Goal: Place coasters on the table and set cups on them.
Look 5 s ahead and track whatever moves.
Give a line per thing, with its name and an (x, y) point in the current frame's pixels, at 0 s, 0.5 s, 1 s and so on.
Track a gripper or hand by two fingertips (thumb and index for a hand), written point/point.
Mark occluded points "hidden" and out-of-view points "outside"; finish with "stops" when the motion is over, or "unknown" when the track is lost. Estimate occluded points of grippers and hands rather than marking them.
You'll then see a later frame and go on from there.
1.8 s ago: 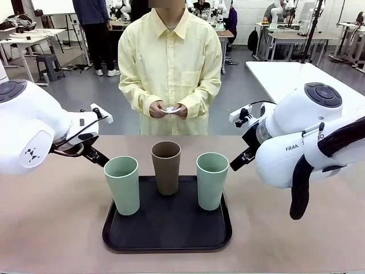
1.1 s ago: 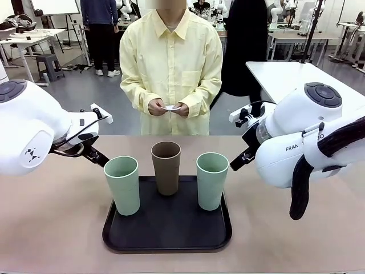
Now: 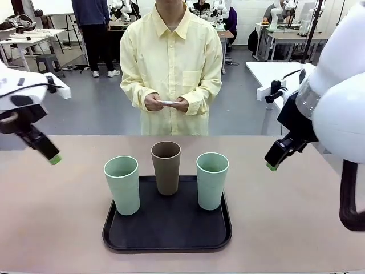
white paper coaster: (168, 102) (168, 103) (168, 104) (168, 104) (168, 105) (168, 105) (168, 105) (167, 115) (165, 141) (166, 152) (168, 153)
stack of white paper coasters: (168, 102) (168, 104) (168, 105) (168, 105) (168, 105) (168, 105) (168, 105) (171, 108) (174, 103) stops
hand on the left: (160, 100)/(165, 105) (160, 102)/(165, 107) (157, 103)/(164, 107) (158, 103)/(164, 107) (159, 103)/(165, 107) (159, 103)/(165, 108) (159, 103)/(165, 108) (159, 114)/(161, 119) (159, 137)/(158, 142) (159, 146)/(157, 152) (160, 135)/(158, 142)
robot's left gripper: (59, 158)/(39, 142) (51, 163)/(30, 147) (46, 129)/(33, 133) (16, 125)/(10, 148) outside (13, 117)/(15, 146) stops
robot's right gripper: (296, 148)/(270, 164) (299, 153)/(273, 168) (307, 147)/(296, 137) (336, 150)/(350, 118) (350, 165)/outside stops

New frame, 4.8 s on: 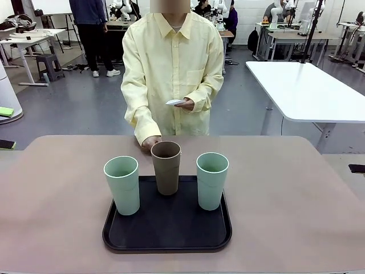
stack of white paper coasters: (176, 102) (171, 107) (163, 112) (159, 115) (160, 115) (161, 114) (162, 114) (164, 114) (165, 115) stops
hand on the left: (160, 147)/(158, 152) (159, 117)/(158, 127) (156, 112)/(156, 118) (154, 116)/(155, 119) (154, 116)/(156, 119) (155, 115)/(158, 119) (156, 114)/(159, 118) (158, 114)/(160, 118) (159, 115)/(162, 118) stops
hand on the right: (182, 100)/(175, 106) (177, 104)/(170, 110) (168, 112)/(163, 117) (163, 116)/(159, 120) (163, 115)/(160, 120) (164, 114)/(161, 119) (164, 113)/(162, 119) (166, 113)/(163, 118) (167, 114)/(164, 118) stops
robot's left gripper: (12, 115)/(14, 145) (12, 115)/(14, 145) (17, 117)/(17, 143) (50, 139)/(45, 136) (64, 148)/(60, 127) (63, 148)/(59, 127) (66, 156)/(70, 132) (51, 175)/(70, 152) (63, 175)/(76, 155) (74, 178)/(85, 159) (72, 178)/(83, 159)

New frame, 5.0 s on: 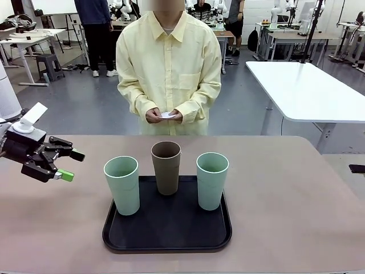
robot's left gripper: (72, 178)/(83, 159) (83, 178)/(92, 160) (92, 193)/(102, 171) (98, 203)/(109, 180) (105, 203)/(116, 180) (107, 202)/(117, 179) (111, 197)/(120, 175) (115, 200)/(124, 178) (120, 203)/(130, 181) (131, 195)/(134, 189) (129, 197)/(134, 186)

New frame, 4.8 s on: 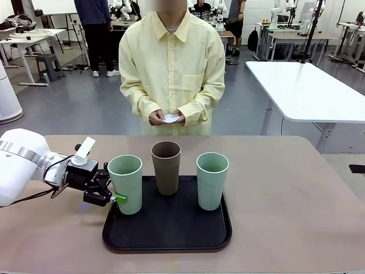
light green cup: (127, 183) (122, 168) (117, 154) (115, 142) (117, 122) (122, 96) (132, 95) (145, 101) (150, 103) (154, 106) (158, 108)
robot's left gripper: (129, 198)/(134, 184) (126, 198)/(134, 180) (117, 165)/(125, 149) (115, 152)/(122, 137) (115, 147)/(122, 132) (124, 108)/(127, 97) (133, 98)/(135, 89) (147, 111)/(148, 103) (159, 117)/(160, 109) stops

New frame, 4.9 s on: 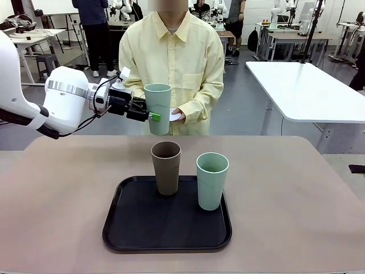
light green cup: (158, 108) (161, 111) (167, 116) (167, 120) (167, 125) (170, 130) (171, 132) stops
robot's left gripper: (160, 118)/(160, 109) (161, 119)/(162, 110) (170, 127)/(170, 117) (168, 130)/(168, 120) (169, 134)/(170, 125) (170, 140)/(171, 130) (172, 143)/(173, 133) (172, 143)/(173, 134) (172, 143)/(172, 134) (170, 144)/(171, 134) (168, 147)/(170, 137)

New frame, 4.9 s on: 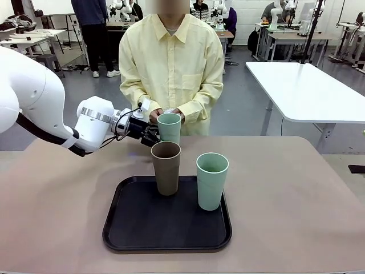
robot's left gripper: (169, 146)/(171, 135) (165, 152)/(167, 142) (160, 153)/(163, 142) (145, 146)/(148, 134) (127, 142)/(129, 129) (119, 131)/(121, 116) (119, 131)/(121, 116) (119, 131)/(121, 116) (119, 131)/(121, 116) (100, 123)/(90, 114) (72, 123)/(56, 120)

